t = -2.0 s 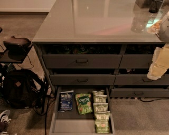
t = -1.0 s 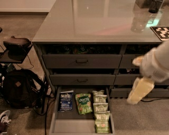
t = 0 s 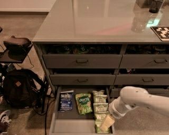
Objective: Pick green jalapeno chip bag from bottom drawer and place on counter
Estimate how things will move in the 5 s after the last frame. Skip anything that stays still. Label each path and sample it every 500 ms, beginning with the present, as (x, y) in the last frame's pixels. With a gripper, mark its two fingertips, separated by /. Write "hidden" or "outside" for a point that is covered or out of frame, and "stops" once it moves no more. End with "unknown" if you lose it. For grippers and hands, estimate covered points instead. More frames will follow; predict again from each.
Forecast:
robot gripper with yellow fingers: (109, 102)/(102, 129) (105, 94)/(100, 116) (103, 91)/(98, 112) (106, 92)/(102, 114) (112, 96)/(108, 119) (114, 100)/(112, 124) (114, 102)/(114, 126) (115, 103)/(114, 126) (112, 106)/(111, 128) (109, 108)/(107, 130) (106, 109)/(103, 131)

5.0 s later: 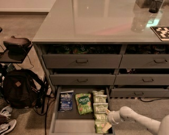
green jalapeno chip bag: (102, 122) (102, 122) (102, 122) (102, 123) (102, 123) (101, 123) (100, 120) (95, 114) (90, 108) (87, 101) (85, 94)
robot gripper with yellow fingers: (106, 109)/(103, 131) (105, 110)/(102, 130) (104, 110)/(101, 130) (103, 112)/(100, 129) (101, 115)/(100, 126) (100, 116)/(98, 122) (98, 114)/(97, 117) (93, 107)/(93, 110) (89, 101)/(89, 103) (87, 94)/(87, 96) (84, 87)/(84, 89)

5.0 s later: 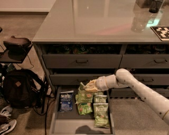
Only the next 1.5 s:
green jalapeno chip bag: (85, 94) (86, 92) (88, 89) (89, 81)
robot gripper with yellow fingers: (84, 87)/(84, 89) (85, 86)/(85, 88) (88, 83)/(88, 86) (92, 74)/(92, 77)

